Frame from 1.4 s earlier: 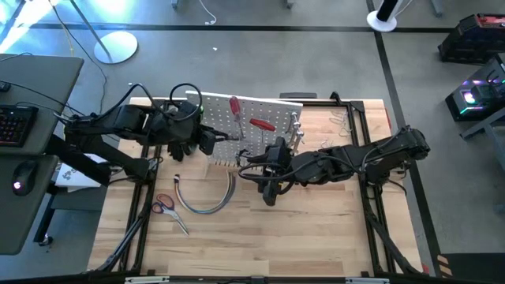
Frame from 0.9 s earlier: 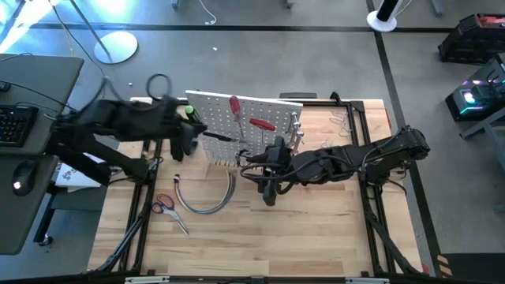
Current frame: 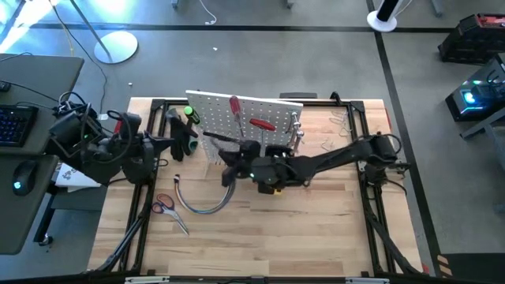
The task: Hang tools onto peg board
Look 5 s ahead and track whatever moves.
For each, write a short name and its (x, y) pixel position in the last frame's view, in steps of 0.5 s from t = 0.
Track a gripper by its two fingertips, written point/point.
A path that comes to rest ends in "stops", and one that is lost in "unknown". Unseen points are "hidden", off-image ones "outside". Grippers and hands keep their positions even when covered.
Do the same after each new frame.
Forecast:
black-handled pliers: (225, 138) (225, 136) (226, 133) (226, 131) (226, 131) (226, 131) (227, 131) (228, 130) (231, 129) stops
robot's left gripper: (176, 140)/(176, 140) (178, 143)/(178, 143) (183, 148)/(183, 148) (188, 153)/(188, 153) (186, 149)/(186, 149) (187, 158)/(187, 158) (200, 161)/(200, 161) (215, 139)/(215, 139) (219, 130)/(219, 130) (220, 118)/(220, 118) (221, 120)/(221, 120)
robot's right gripper: (220, 151)/(220, 151) (219, 137)/(219, 137) (225, 129)/(225, 129) (229, 123)/(229, 123) (234, 130)/(234, 130) (203, 166)/(203, 166) (259, 164)/(259, 164) (270, 176)/(270, 176) (268, 180)/(268, 180) (265, 175)/(265, 175) (249, 171)/(249, 171)

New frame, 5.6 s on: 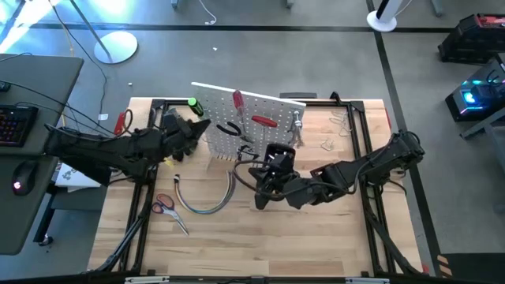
robot's left gripper: (211, 121)/(211, 121) (222, 141)/(222, 141) (222, 139)/(224, 137) (225, 137)/(228, 136) (227, 131)/(229, 131) (229, 129)/(229, 129) (229, 129)/(230, 129) (230, 129)/(232, 128) (229, 132)/(231, 132) (227, 128)/(230, 127) (228, 123)/(231, 122)

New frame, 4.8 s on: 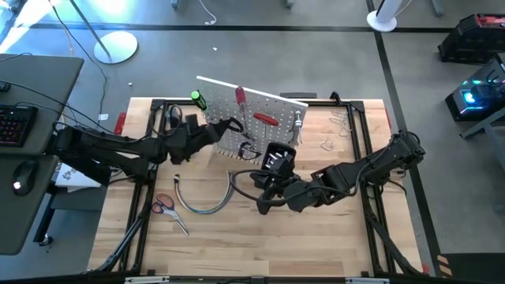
black-handled pliers: (236, 128) (237, 127) (238, 127) (239, 128) (236, 126) (228, 125) (218, 127) (212, 153) (202, 190) (199, 196) (211, 178)
metal peg hook: (244, 134) (245, 133) (246, 135) (247, 136) (247, 135) (275, 185) (306, 241) (308, 242) (308, 242) hidden hidden
robot's left gripper: (227, 122)/(231, 121) (230, 124)/(230, 124) (231, 118)/(231, 118) (232, 120)/(232, 120) (230, 121)/(230, 121) (224, 121)/(224, 121) (214, 120)/(214, 120) (210, 138)/(210, 138) (198, 189)/(199, 190) stops
robot's right gripper: (250, 174)/(250, 174) (250, 174)/(250, 174) (250, 174)/(250, 174) (251, 175)/(251, 175) (252, 178)/(252, 178) (252, 178)/(252, 178) (254, 179)/(254, 179) (264, 179)/(264, 179) (279, 215)/(279, 215) (310, 249)/(313, 243) (315, 252)/(322, 245)

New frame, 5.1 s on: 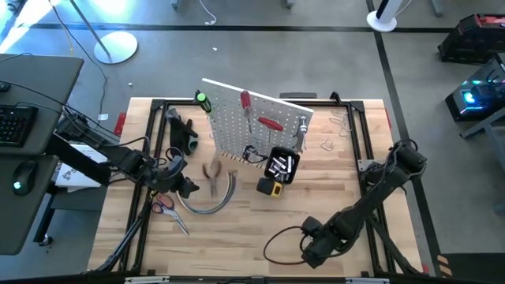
metal peg hook: hidden hidden hidden hidden hidden hidden (230, 217) (230, 215) (230, 213) (232, 208) (218, 182)
robot's left gripper: (197, 187)/(199, 188) (202, 184)/(204, 185) (203, 188)/(207, 190) (207, 189)/(209, 190) (200, 192)/(199, 192) (204, 207)/(204, 206) (224, 218)/(226, 215) (229, 216)/(232, 212) (232, 214)/(232, 214) (231, 213)/(231, 213) (213, 184)/(213, 184)
robot's right gripper: (315, 253)/(321, 245) (310, 252)/(316, 245) (309, 249)/(315, 243) (316, 249)/(316, 249) (289, 236)/(289, 236) (236, 223)/(236, 223) (234, 222)/(234, 222) (234, 223)/(234, 223) (234, 223)/(234, 223) (231, 230)/(232, 225) (245, 222)/(248, 211)

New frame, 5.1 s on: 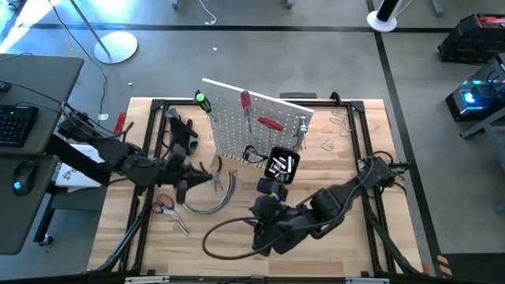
metal peg hook: (215, 176) (223, 156) (223, 146) (222, 137) (221, 127) (231, 133) (231, 126) (230, 129) (231, 127) (231, 124) (231, 122)
robot's left gripper: (213, 178)/(213, 178) (223, 159)/(223, 159) (214, 153)/(214, 153) (226, 154)/(226, 154) (220, 131)/(220, 131) (230, 138)/(230, 138) (230, 128)/(230, 128) (228, 131)/(228, 131) (229, 131)/(229, 131) (230, 126)/(230, 126) (230, 125)/(230, 125)
robot's right gripper: (245, 220)/(249, 210) (248, 216)/(253, 207) (257, 218)/(262, 209) (262, 222)/(267, 213) (264, 220)/(270, 211) (263, 220)/(269, 211) (265, 221)/(271, 212) (269, 223)/(274, 214) (269, 224)/(275, 214) stops

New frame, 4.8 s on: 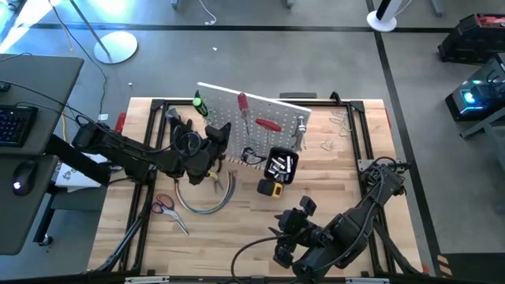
metal peg hook: (231, 121) (230, 122) (228, 120) (229, 119) (231, 121) (229, 124) (229, 126) (227, 126) (225, 132) (224, 159) hidden
robot's left gripper: (230, 123)/(230, 123) (229, 125)/(229, 125) (226, 122)/(226, 122) (228, 121)/(228, 121) (229, 124)/(229, 124) (230, 129)/(230, 127) (227, 131)/(228, 127) (221, 131)/(223, 126) (222, 138)/(225, 133) (218, 159)/(224, 156) (207, 204)/(212, 211)

